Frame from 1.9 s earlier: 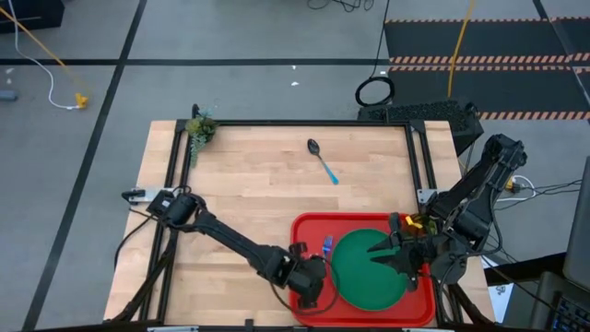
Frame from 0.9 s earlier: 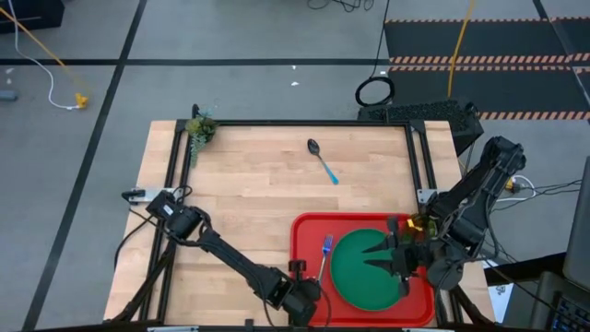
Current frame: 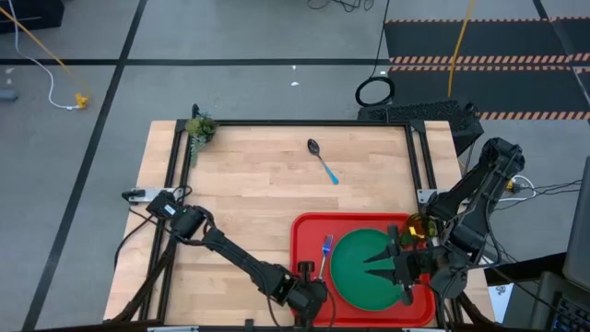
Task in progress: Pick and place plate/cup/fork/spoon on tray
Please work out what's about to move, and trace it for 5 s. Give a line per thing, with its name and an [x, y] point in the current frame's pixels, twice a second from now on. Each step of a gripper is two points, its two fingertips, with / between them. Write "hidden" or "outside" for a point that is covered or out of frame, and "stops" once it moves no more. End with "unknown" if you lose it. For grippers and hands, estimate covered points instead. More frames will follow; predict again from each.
robot's left gripper: [320, 296]/[320, 296] [321, 292]/[321, 292] [325, 290]/[325, 291] [314, 297]/[314, 298] [318, 295]/[318, 295] [323, 293]/[323, 293] [336, 283]/[336, 283] [337, 199]/[337, 199] [323, 170]/[327, 173] [280, 162]/[283, 164] [272, 162]/[276, 164]
robot's right gripper: [366, 271]/[364, 263] [366, 272]/[364, 263] [366, 271]/[364, 263] [368, 275]/[366, 266] [368, 276]/[366, 267] [368, 276]/[366, 267] [368, 276]/[366, 267] [363, 252]/[363, 244] [365, 210]/[368, 203] [336, 178]/[339, 173] [328, 177]/[333, 170]

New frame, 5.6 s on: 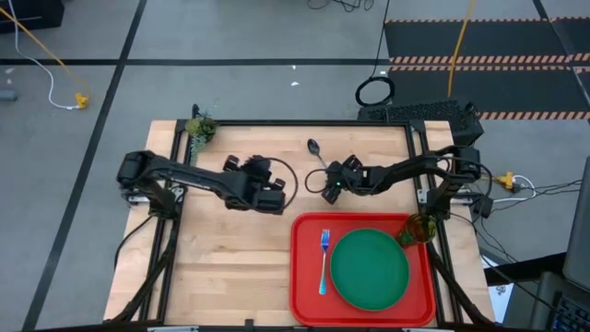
spoon with blue handle: [323, 161] [319, 166] [314, 172] [314, 172] [314, 172] [314, 172] [314, 172] [314, 172] [311, 172] [309, 184] [306, 217]
robot's left gripper: [260, 160]/[264, 162] [263, 159]/[267, 161] [270, 161]/[274, 164] [297, 163]/[301, 165] [311, 167]/[315, 169] [307, 166]/[317, 169] [309, 167]/[318, 169] [310, 168]/[315, 170] [314, 170]/[315, 170] [316, 176]/[317, 176] [310, 214]/[311, 215]
robot's right gripper: [326, 179]/[333, 170] [320, 188]/[324, 184] [310, 193]/[313, 187] [340, 175]/[344, 167] [354, 174]/[358, 165] stops

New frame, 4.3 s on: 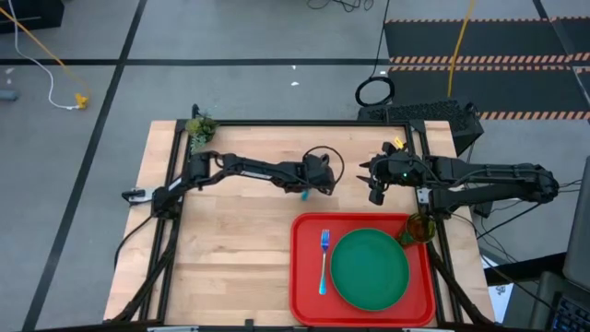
spoon with blue handle: [311, 173] [307, 201] [305, 241] [306, 251] [307, 258] stops
robot's left gripper: [316, 174]/[317, 174] [309, 197]/[310, 197] [307, 237]/[308, 237] [308, 255]/[309, 255] [308, 254]/[309, 254] [306, 253]/[311, 253] [306, 220]/[309, 223] [277, 173]/[280, 177] [278, 168]/[281, 172] [274, 177]/[275, 182] [260, 180]/[261, 184]
robot's right gripper: [356, 175]/[358, 166] [356, 173]/[358, 164] [351, 168]/[354, 158] [348, 159]/[351, 148] [348, 158]/[351, 147] [348, 160]/[351, 150] [347, 171]/[348, 160] [346, 176]/[347, 165] [345, 180]/[347, 170] [348, 180]/[348, 178] [355, 182]/[355, 182]

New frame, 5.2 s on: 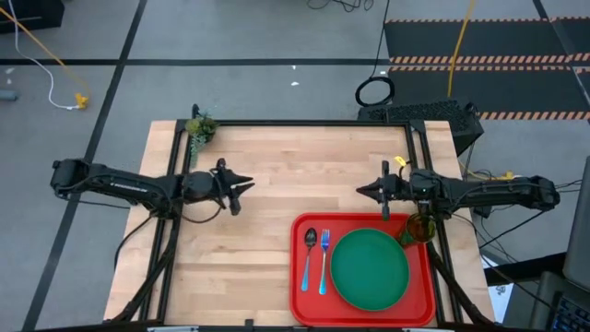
robot's left gripper: [254, 179]/[256, 184] [250, 175]/[252, 180] [251, 174]/[253, 179] [251, 175]/[253, 179] [251, 174]/[253, 178] [252, 175]/[253, 180] [246, 180]/[247, 184] [244, 196]/[244, 197] [240, 203]/[240, 204] [230, 201]/[230, 201] [231, 197]/[231, 198]
robot's right gripper: [356, 189]/[356, 189] [360, 199]/[360, 199] [365, 206]/[365, 206] [371, 203]/[371, 203] stops

